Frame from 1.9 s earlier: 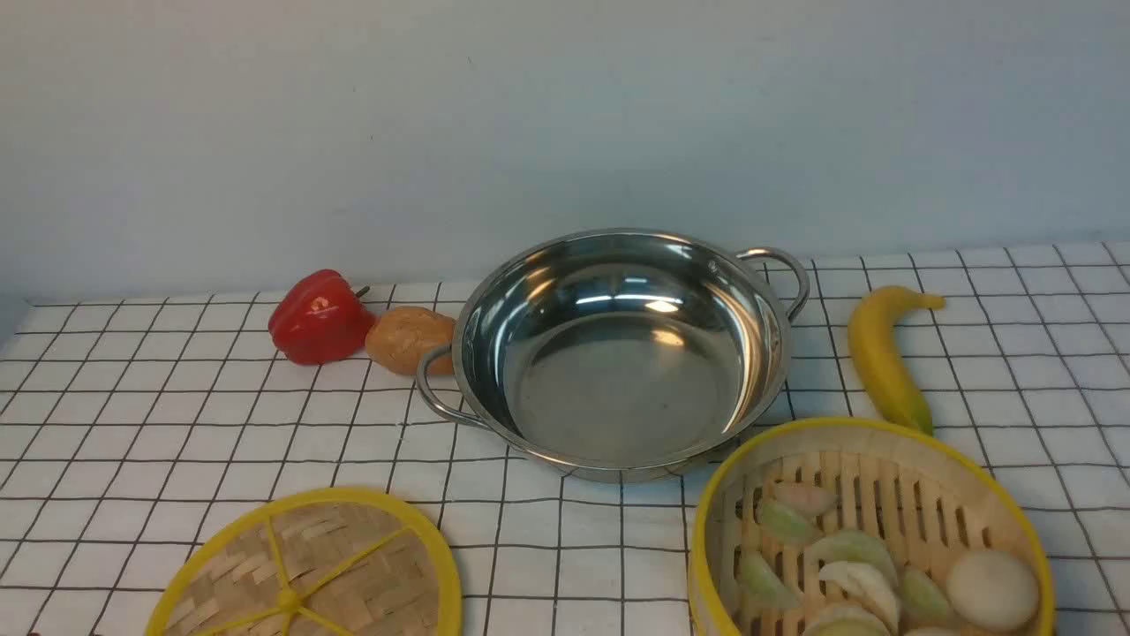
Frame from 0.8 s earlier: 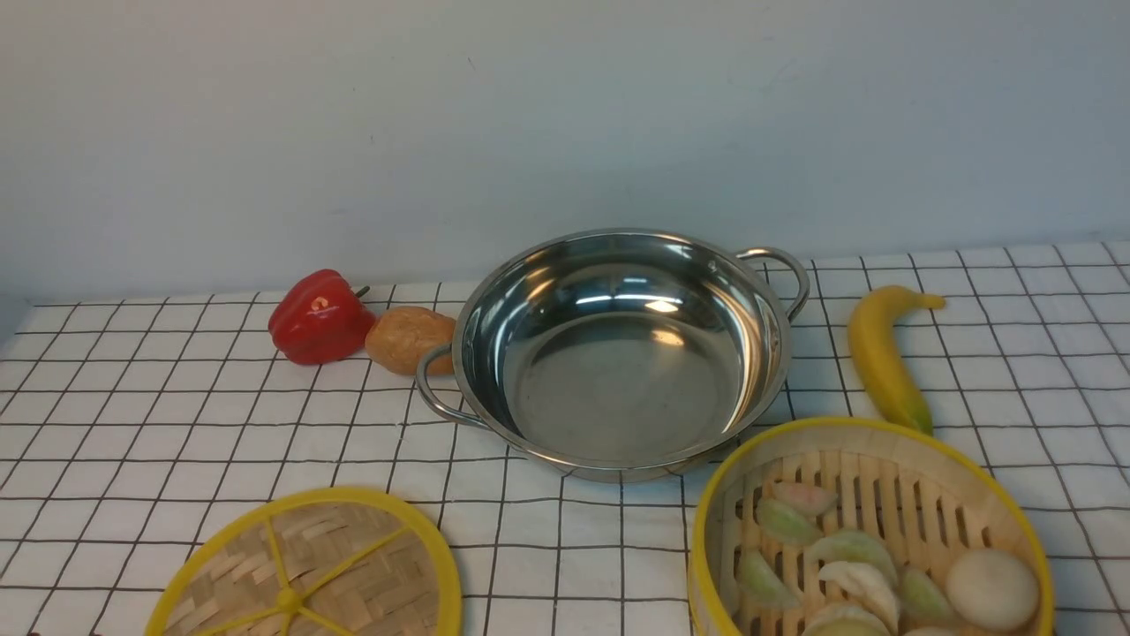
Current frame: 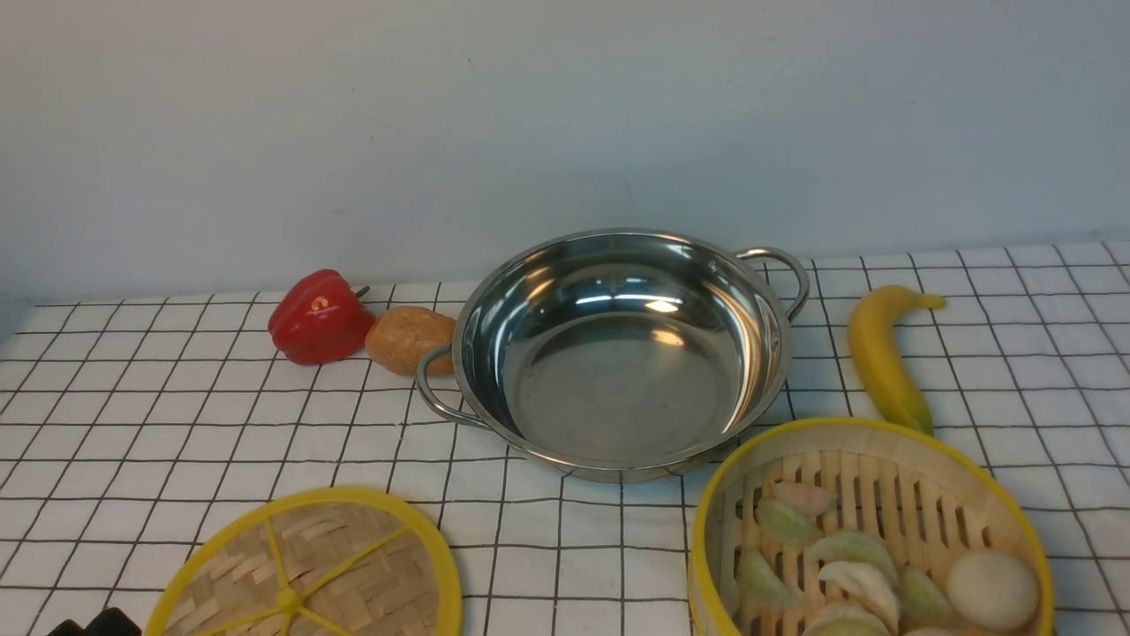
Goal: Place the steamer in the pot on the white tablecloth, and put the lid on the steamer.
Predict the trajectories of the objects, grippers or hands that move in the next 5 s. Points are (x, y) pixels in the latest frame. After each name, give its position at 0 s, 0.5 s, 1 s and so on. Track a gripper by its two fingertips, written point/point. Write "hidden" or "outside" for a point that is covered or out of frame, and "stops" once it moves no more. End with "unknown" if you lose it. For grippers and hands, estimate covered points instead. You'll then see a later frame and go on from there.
bamboo steamer with dumplings: (870, 558) (870, 558) (870, 558) (870, 558) (870, 558) (870, 558) (870, 558) (870, 558) (872, 556) (874, 553) (915, 503)
robot's left gripper: outside/(123, 630) outside outside outside outside (129, 562)/(175, 553) (157, 593)/(202, 595) outside stops
robot's right gripper: outside outside outside outside outside (1114, 377)/outside (1023, 463)/(1061, 459) (998, 468)/(1033, 463) (981, 510)/(1015, 505) (987, 529)/(997, 528) (1032, 443)/(1043, 441)

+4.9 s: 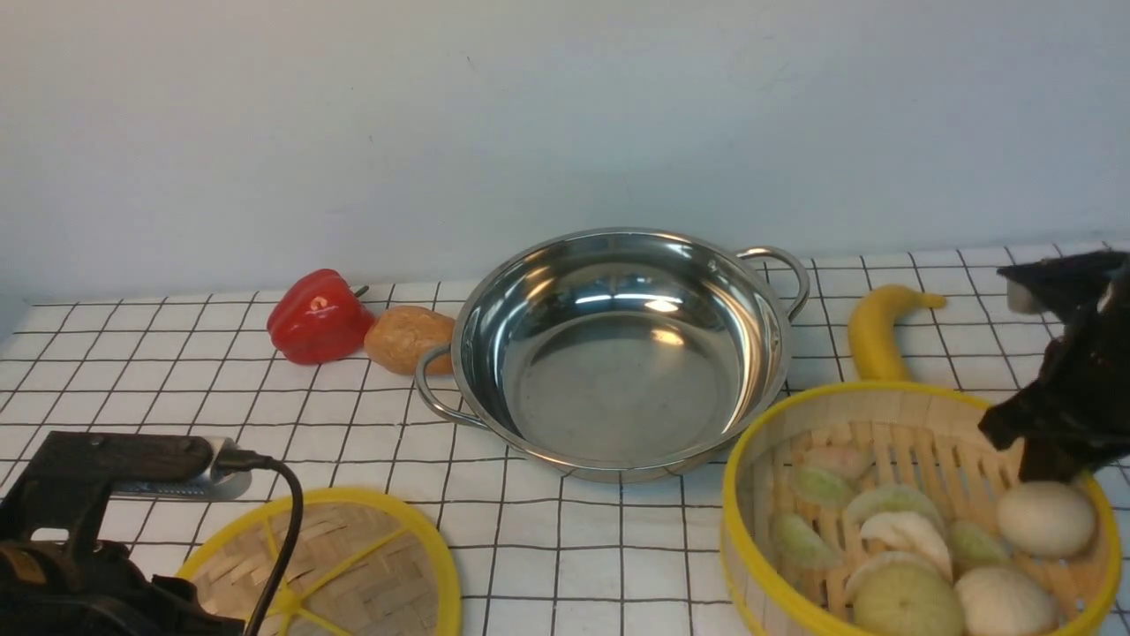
bamboo steamer with dumplings: (920, 528) (897, 401) (736, 283) (611, 221) (618, 309) (614, 324) (611, 336) stops
robot's left gripper: outside outside outside outside outside outside outside outside (170, 604)/(214, 607) (249, 606)/(286, 611) (256, 581)/(293, 585)
robot's right gripper: (1032, 482)/(1042, 480) (1015, 341)/(1026, 339) (847, 226)/(857, 225) (718, 177)/(727, 175) (713, 262)/(722, 261) (709, 304)/(716, 303) (696, 300)/(714, 298) (692, 298)/(720, 295) (711, 122)/(750, 124) outside outside

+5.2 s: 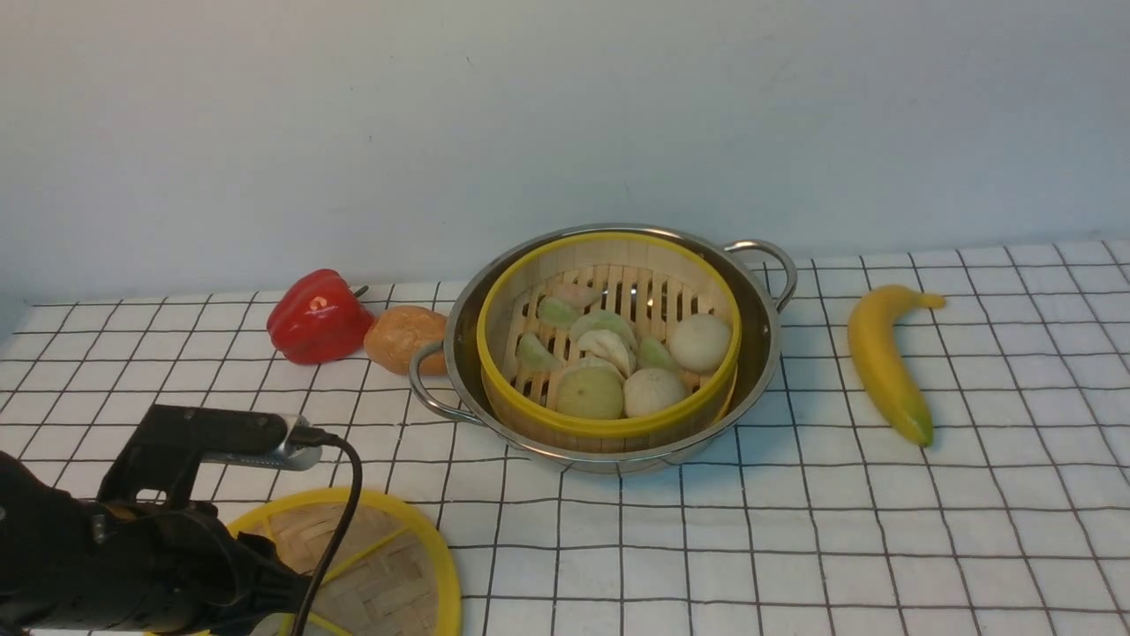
woven lid with yellow rim: (300, 602) (300, 602) (295, 597) (246, 552) (330, 447) (504, 302) (581, 288) (597, 302) (612, 318) (611, 325) (611, 329)
robot's left gripper: (258, 582)/(294, 587) (270, 593)/(305, 598) (281, 587)/(300, 589) (258, 552)/(275, 559) (264, 279)/(284, 284) (520, 194)/(536, 203) (585, 234)/(598, 243) (598, 246)/(611, 255) (611, 267)/(625, 275) (608, 277)/(621, 285) (606, 277)/(619, 285)

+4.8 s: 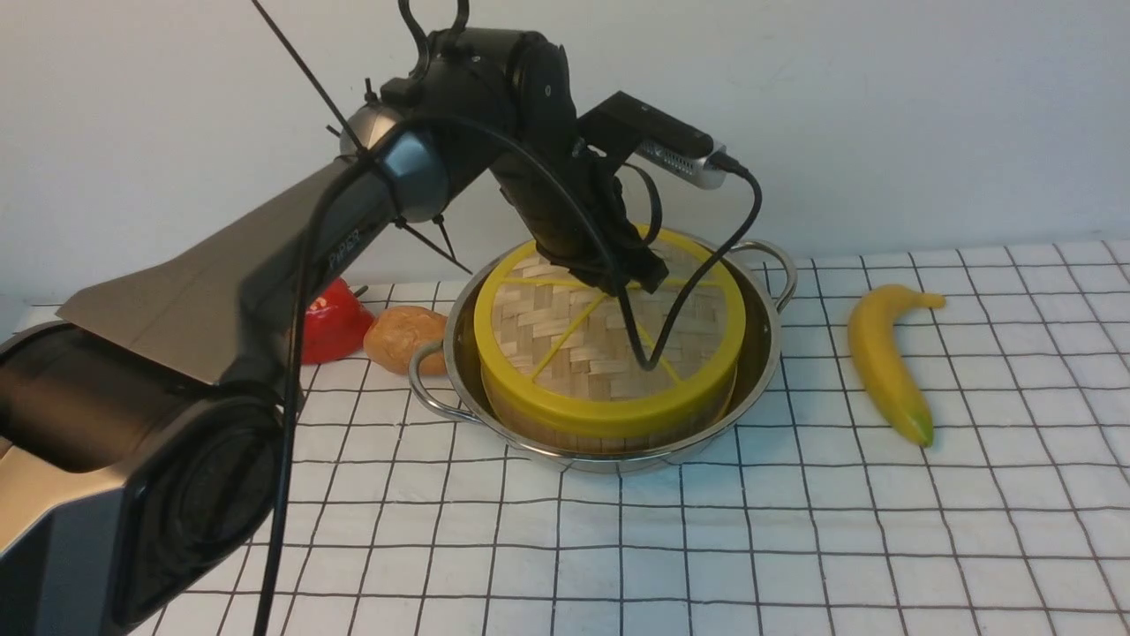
robot's left gripper: (605, 277)/(618, 285) (606, 277)/(620, 286) (582, 247)/(645, 293) (547, 170)/(573, 191) (488, 9)/(488, 9) (220, 15)/(220, 15) (245, 428)/(247, 430) (231, 445)/(234, 446) (177, 444)/(182, 447) (35, 611)/(46, 612) outside

